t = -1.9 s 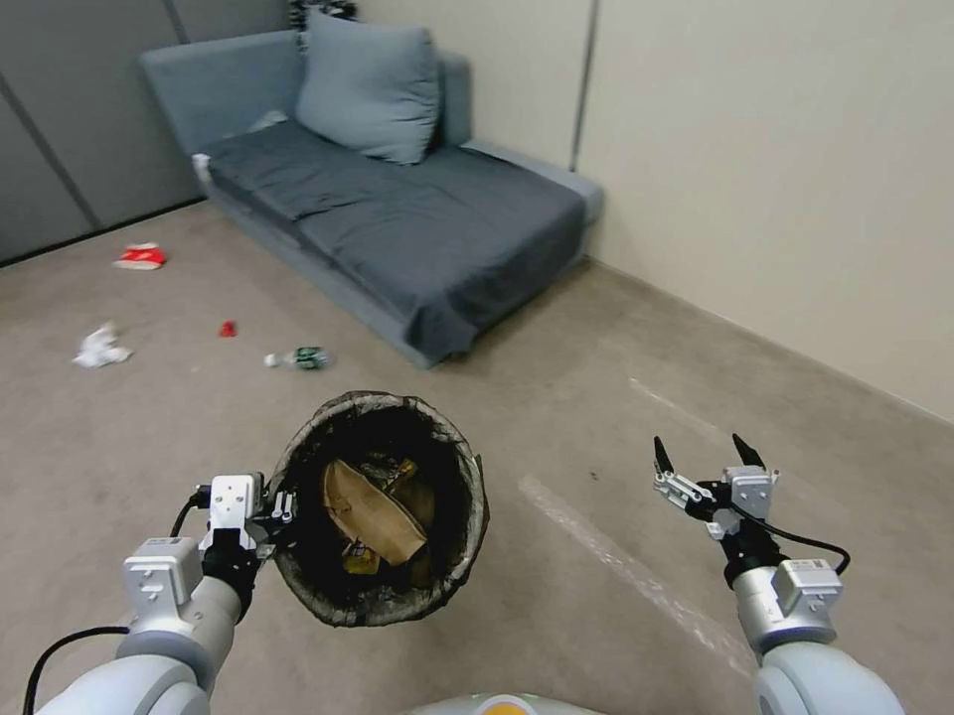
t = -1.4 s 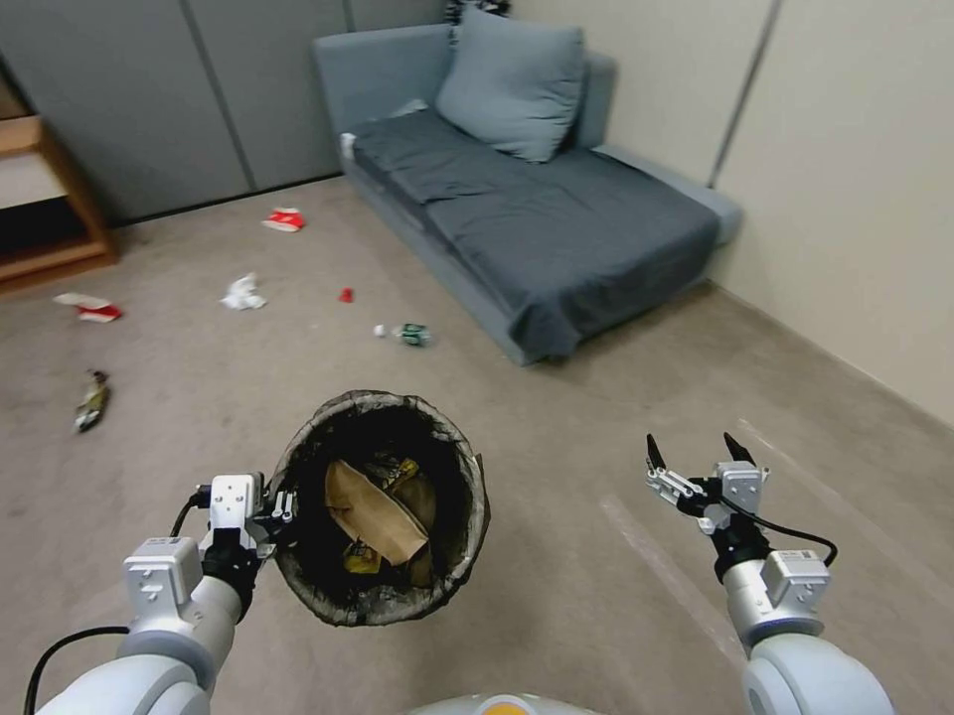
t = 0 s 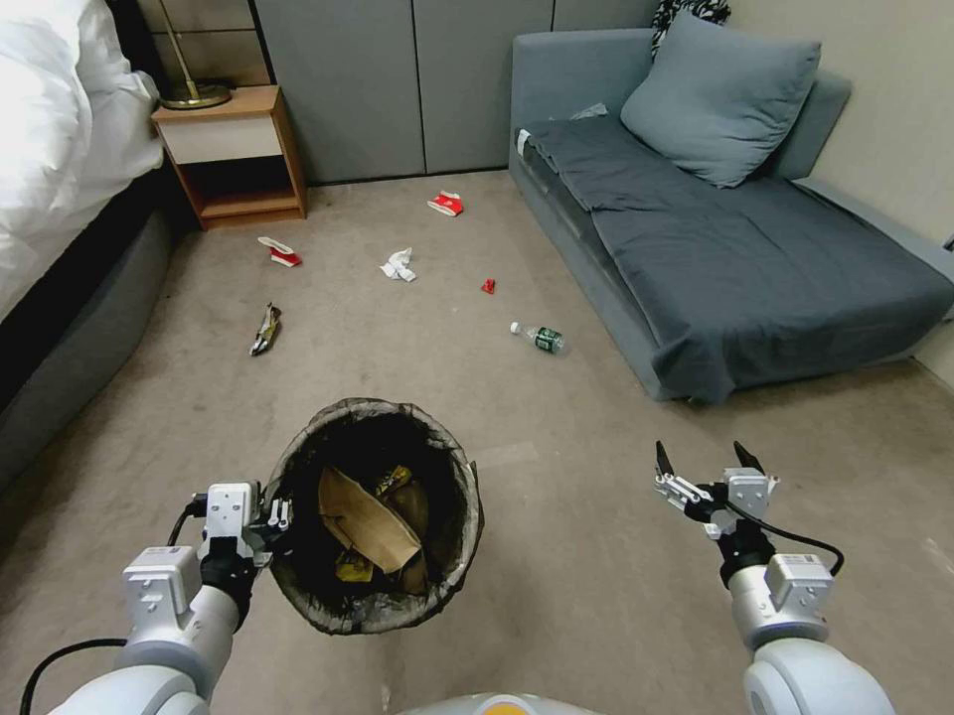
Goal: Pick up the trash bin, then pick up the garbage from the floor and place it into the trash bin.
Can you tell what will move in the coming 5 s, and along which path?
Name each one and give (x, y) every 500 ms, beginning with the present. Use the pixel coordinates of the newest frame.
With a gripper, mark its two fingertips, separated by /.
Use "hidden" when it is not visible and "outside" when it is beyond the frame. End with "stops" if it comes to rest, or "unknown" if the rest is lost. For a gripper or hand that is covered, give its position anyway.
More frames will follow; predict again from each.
clear plastic bottle with green label: (541, 338) (547, 365) (552, 393) (559, 427) (566, 467) (568, 484) stops
small red wrapper: (489, 286) (490, 307) (492, 326) (494, 350) (494, 376) (493, 388) stops
robot's left gripper: (286, 475)/(287, 475) (284, 472)/(285, 472) (285, 471)/(286, 471) (286, 468)/(287, 468) (287, 465)/(288, 465) (289, 465)/(289, 465) (284, 478)/(284, 478) (278, 482)/(279, 482) (274, 487)/(275, 487) stops
robot's right gripper: (733, 445)/(658, 444) (728, 447)/(654, 447) (723, 446)/(649, 447) (720, 446)/(647, 447) (711, 446)/(639, 448) (678, 435)/(614, 447) (630, 431)/(584, 453) (609, 455)/(568, 476) (571, 468)/(531, 489) (576, 458)/(538, 478) (579, 466)/(545, 485)

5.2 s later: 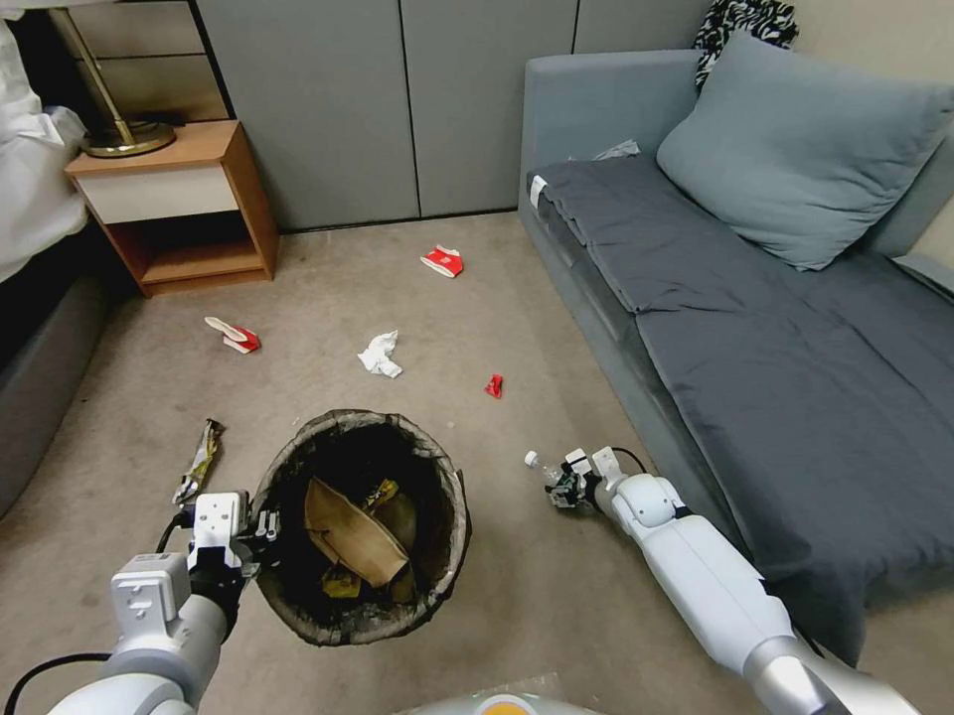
trash bin with black liner: (361, 527) (362, 526) (365, 524) (368, 524) (371, 524) (371, 522) (372, 519) (373, 517) (374, 511) (374, 513) (374, 520)
clear plastic bottle with green label: (566, 483) (569, 478) (590, 386) (521, 346) (409, 374) (372, 446) (377, 485) (378, 518) (380, 530) (380, 532) (381, 539)
robot's left gripper: (274, 488)/(275, 488) (276, 486)/(277, 486) (278, 484)/(279, 484) (283, 484)/(284, 484) (284, 483)/(285, 483) (285, 481)/(286, 481) (286, 480)/(287, 480) (287, 475)/(288, 475) (287, 472)/(288, 472) (287, 470)/(288, 470) (289, 480)/(290, 480)
robot's right gripper: (575, 472)/(547, 488) (568, 472)/(558, 478) (590, 380)/(580, 384) (535, 323)/(523, 330) (401, 365)/(388, 377) (365, 445)/(351, 459) (389, 466)/(352, 505) (425, 397)/(363, 458) (608, 320)/(539, 347) (736, 408)/(657, 415) (734, 432)/(653, 437)

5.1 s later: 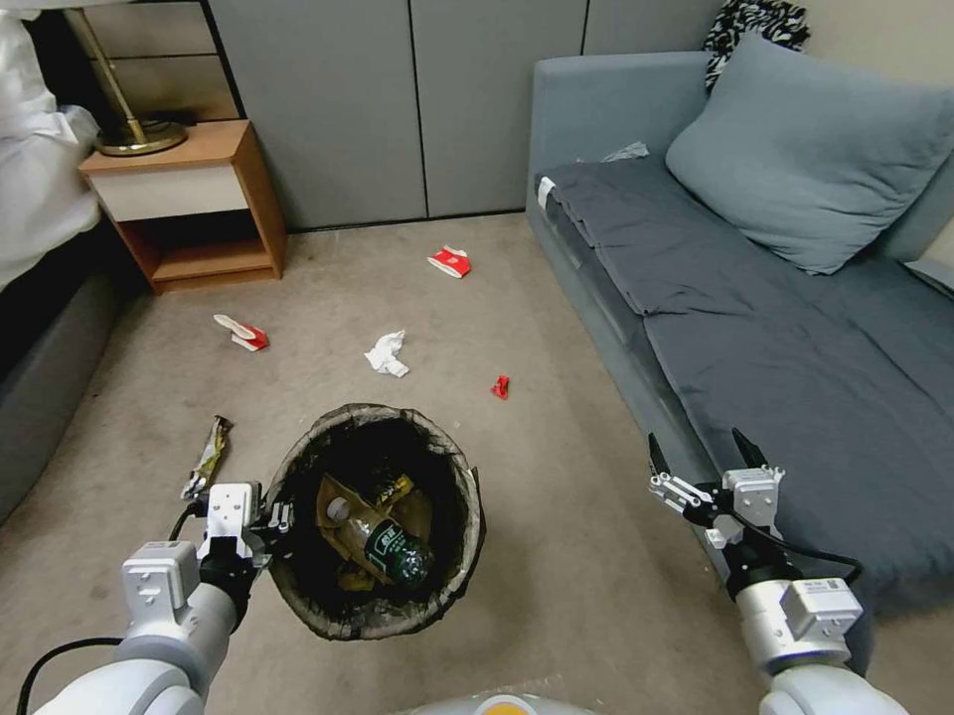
small red wrapper: (501, 387) (541, 390) (552, 392) (556, 413) (560, 442) (563, 471) (568, 504) (569, 512) (569, 520) stops
robot's right gripper: (734, 432)/(652, 437) (732, 434)/(652, 439) (729, 441)/(650, 443) (723, 446)/(644, 449) (716, 448)/(638, 451) (711, 448)/(635, 452) (710, 451)/(634, 455) (664, 480)/(600, 481) (629, 502)/(573, 505) (610, 521)/(558, 523) (595, 528)/(544, 526)

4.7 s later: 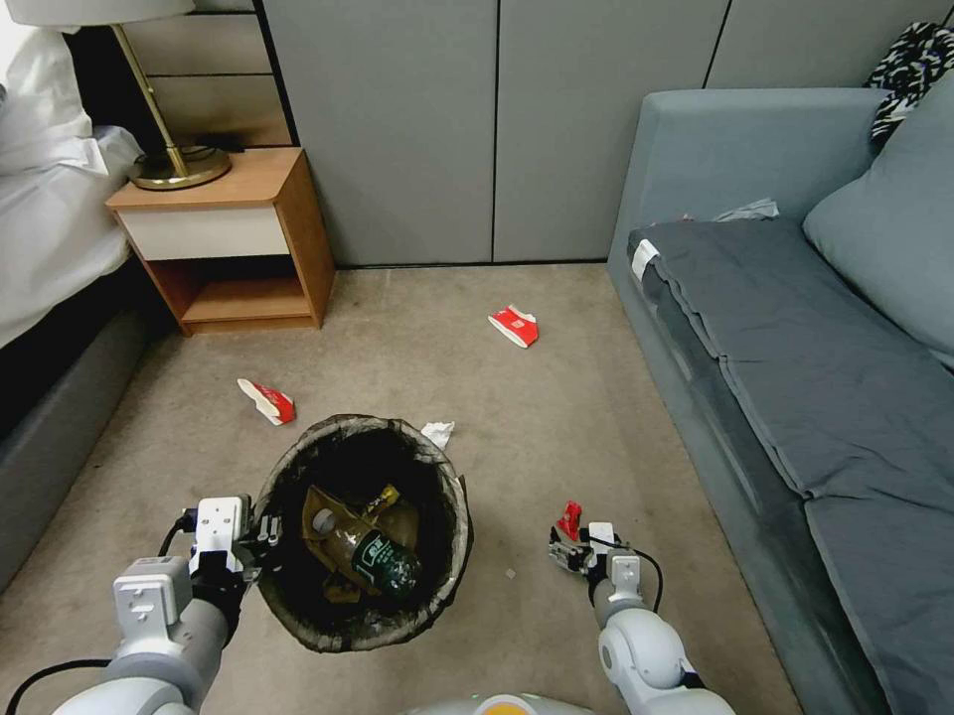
small red wrapper: (569, 520) (569, 520) (569, 520) (569, 520) (568, 520) (566, 520) (566, 520) (564, 518) (564, 490) (542, 393) (467, 357)
robot's right gripper: (605, 530)/(553, 528) (589, 524)/(539, 522) (590, 518)/(542, 514) (595, 519)/(547, 515) (595, 517)/(548, 514) (586, 518)/(555, 517) (575, 517)/(560, 516) (565, 517)/(564, 517) (573, 484)/(573, 484) (558, 377)/(558, 377) (461, 335)/(461, 335)

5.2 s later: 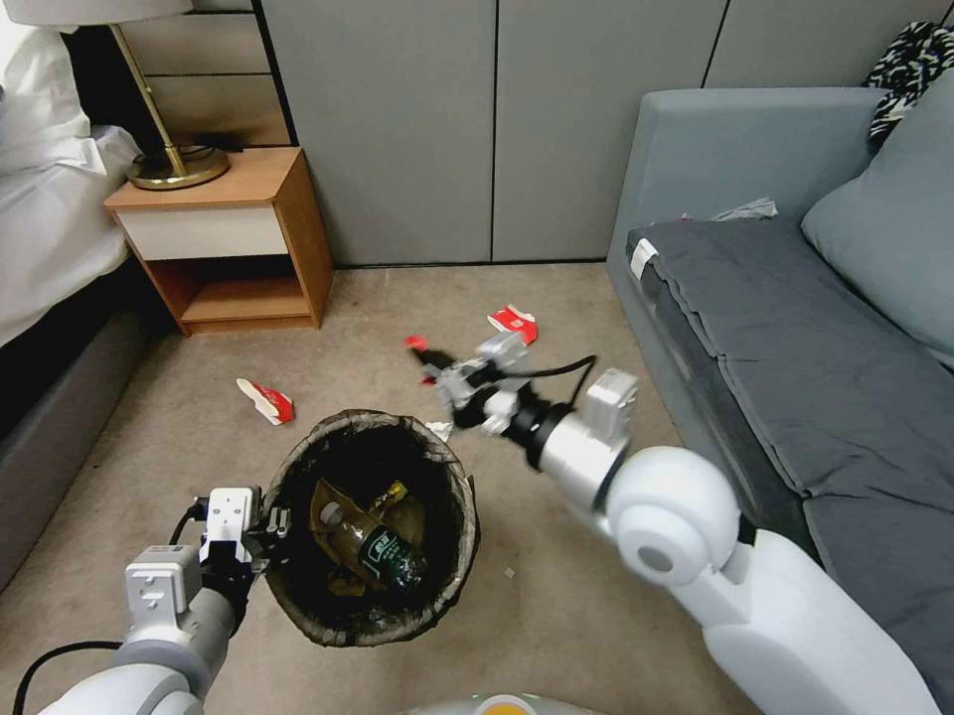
small red wrapper: (422, 359) (368, 459) (374, 500) (392, 496) hidden hidden hidden hidden hidden hidden hidden
robot's right gripper: (412, 353)/(412, 354) (363, 454)/(363, 454) (376, 485)/(360, 500) (390, 453)/(337, 507) (525, 354)/(460, 389) (671, 388)/(598, 406) (686, 433)/(610, 441) (699, 435)/(621, 440) (704, 436)/(625, 439) (707, 438)/(629, 439) (710, 442)/(632, 441)

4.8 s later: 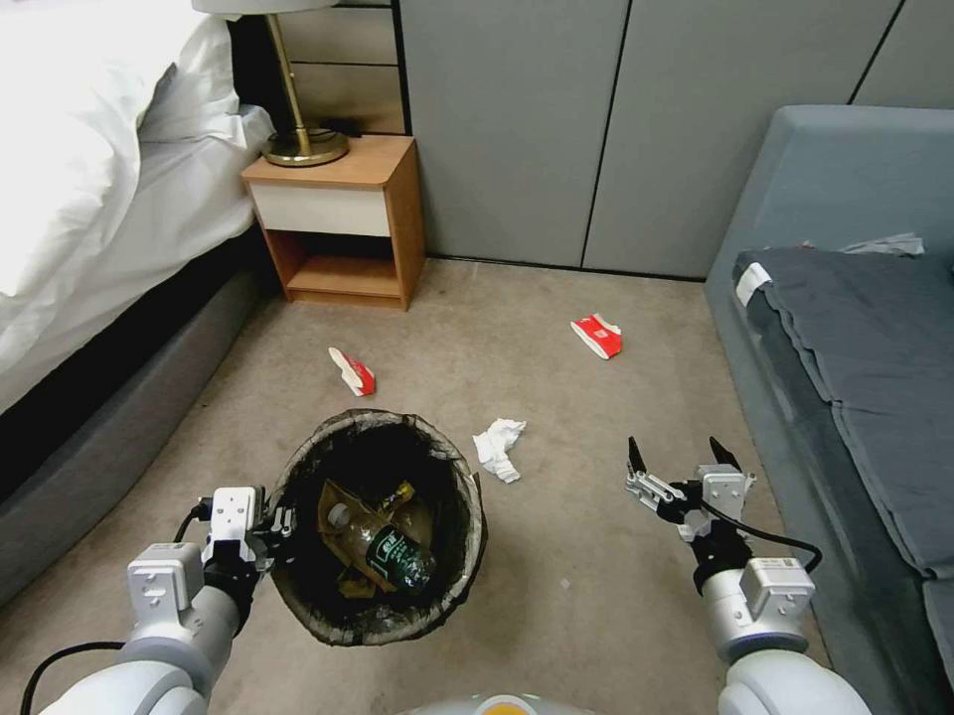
robot's right gripper: (711, 440)/(632, 440) (710, 443)/(632, 442) (708, 445)/(630, 443) (706, 448)/(629, 446) (703, 449)/(626, 447) (697, 448)/(621, 447) (684, 451)/(611, 452) (628, 471)/(567, 477) (585, 485)/(532, 490) (577, 489)/(528, 493) (576, 494)/(528, 495)

